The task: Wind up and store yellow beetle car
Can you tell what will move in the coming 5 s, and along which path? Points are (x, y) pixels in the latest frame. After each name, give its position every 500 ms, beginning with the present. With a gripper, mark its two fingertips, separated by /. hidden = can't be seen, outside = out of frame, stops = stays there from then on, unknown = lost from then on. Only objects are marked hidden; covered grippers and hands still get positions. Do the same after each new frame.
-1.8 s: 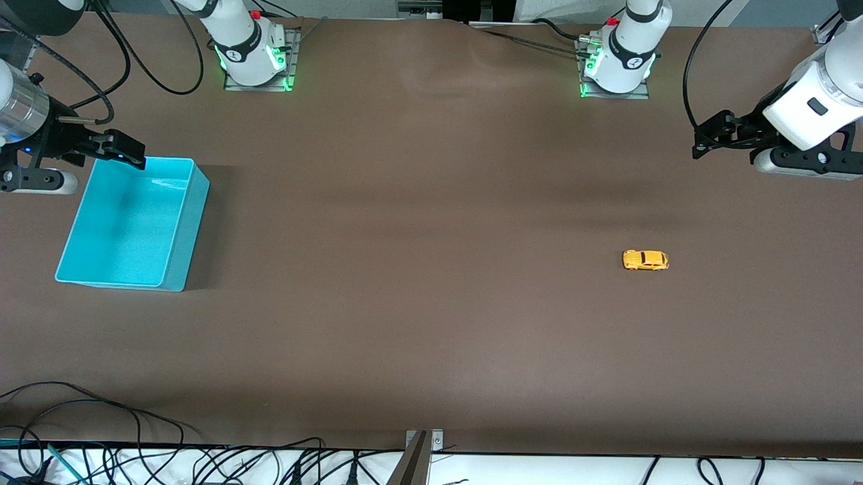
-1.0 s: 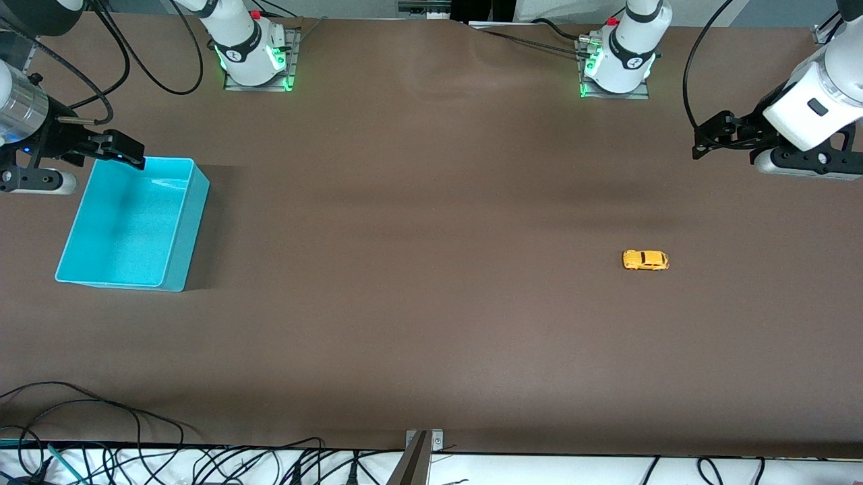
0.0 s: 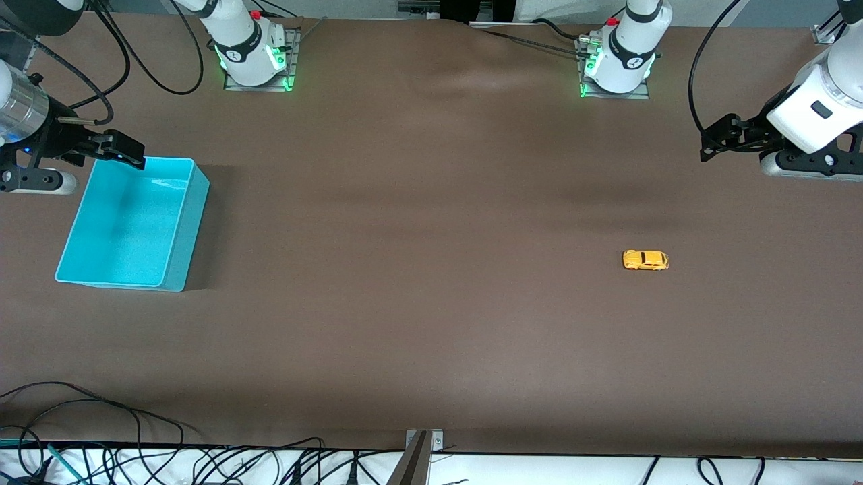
robot's left gripper: (704, 155)/(758, 159) (704, 155)/(758, 159) (703, 154)/(757, 157) (703, 153)/(757, 156) (703, 153)/(756, 156) (703, 153)/(757, 156) (703, 153)/(757, 156) (703, 152)/(757, 156) (703, 152)/(757, 156) (699, 157)/(749, 174) (700, 187)/(737, 220)

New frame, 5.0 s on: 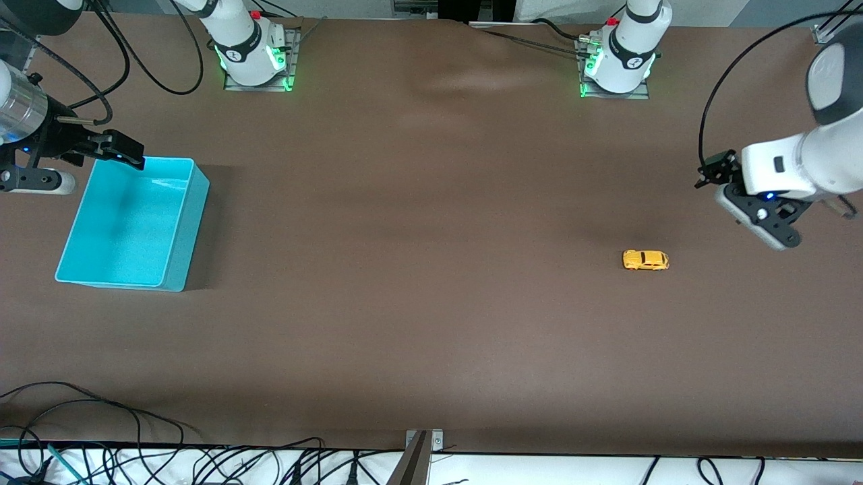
yellow toy beetle car: (646, 260) (646, 260) (646, 260) (646, 260) (646, 260) (645, 259) (642, 257) (660, 256) (686, 256) (718, 256) (731, 256)
robot's left gripper: (700, 185)/(738, 217) (674, 222)/(695, 259) (662, 239)/(674, 274) (657, 243)/(663, 278) (649, 239)/(653, 274) (647, 247)/(649, 268) (644, 250)/(646, 267) (656, 250)/(657, 266) (692, 249)/(693, 265) (721, 249)/(723, 265) (738, 249)/(741, 265)
robot's right gripper: (84, 161)/(139, 164) (85, 158)/(140, 161) (80, 153)/(135, 156) (61, 153)/(119, 157) (67, 154)/(125, 158) (79, 156)/(134, 158) stops

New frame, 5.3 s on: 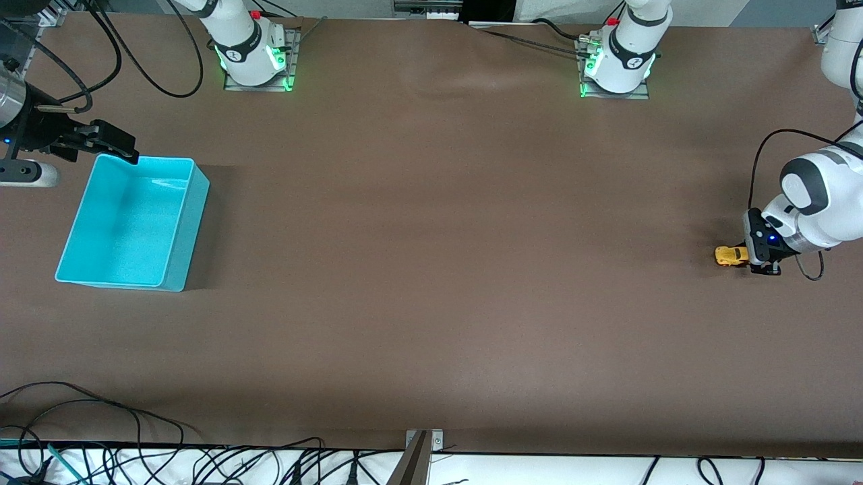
yellow toy beetle car: (738, 256) (709, 255) (589, 251) (431, 246) (311, 242) (240, 241) (217, 241) stops
robot's left gripper: (741, 250)/(744, 265) (749, 241)/(753, 274) (752, 230)/(757, 268) (760, 219)/(768, 260) (767, 209)/(778, 250) (768, 195)/(788, 237) (737, 185)/(773, 221) (711, 182)/(756, 205) (682, 170)/(733, 182) (686, 152)/(737, 161) (684, 146)/(737, 152)
robot's right gripper: (78, 156)/(133, 158) (78, 156)/(133, 158) (78, 156)/(133, 158) (78, 156)/(133, 158) (79, 153)/(134, 155) (114, 195)/(164, 182) (162, 235)/(192, 202) (189, 243)/(198, 206) (196, 251)/(200, 215) (206, 257)/(209, 222) (211, 253)/(214, 222)

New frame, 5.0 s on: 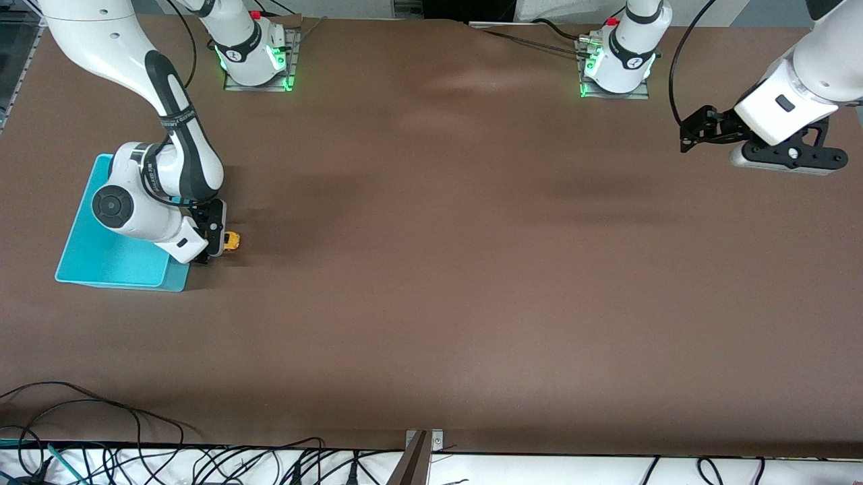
yellow toy beetle car: (217, 241) (216, 242) (202, 235) (151, 222) (130, 219) (137, 218) (144, 216) (153, 219) stops
robot's right gripper: (211, 253)/(214, 222) (212, 248)/(213, 233) (194, 242)/(197, 225) (134, 227)/(138, 210) (123, 227)/(128, 211) (134, 224)/(139, 208) (139, 222)/(143, 206) (137, 228)/(145, 201) (115, 228)/(132, 199) (76, 198)/(109, 179) (59, 174)/(108, 165)

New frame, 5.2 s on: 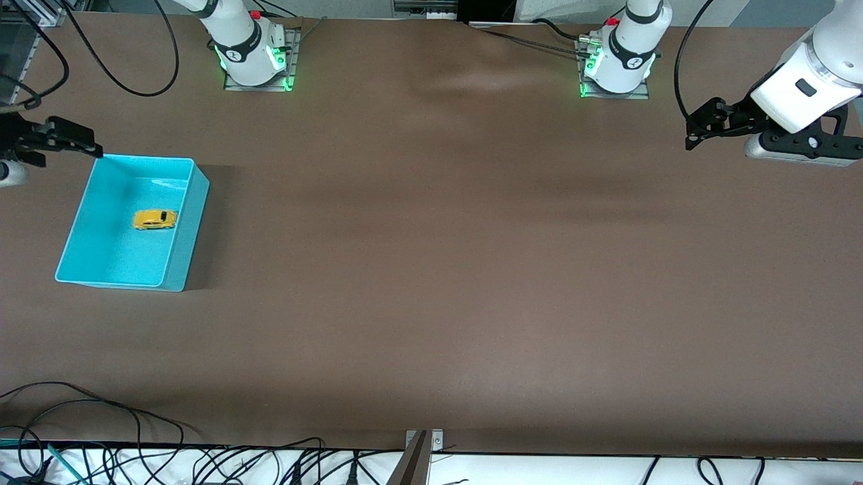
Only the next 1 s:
robot's right gripper: (47, 159)/(99, 151) (43, 141)/(97, 137) (53, 146)/(108, 144)

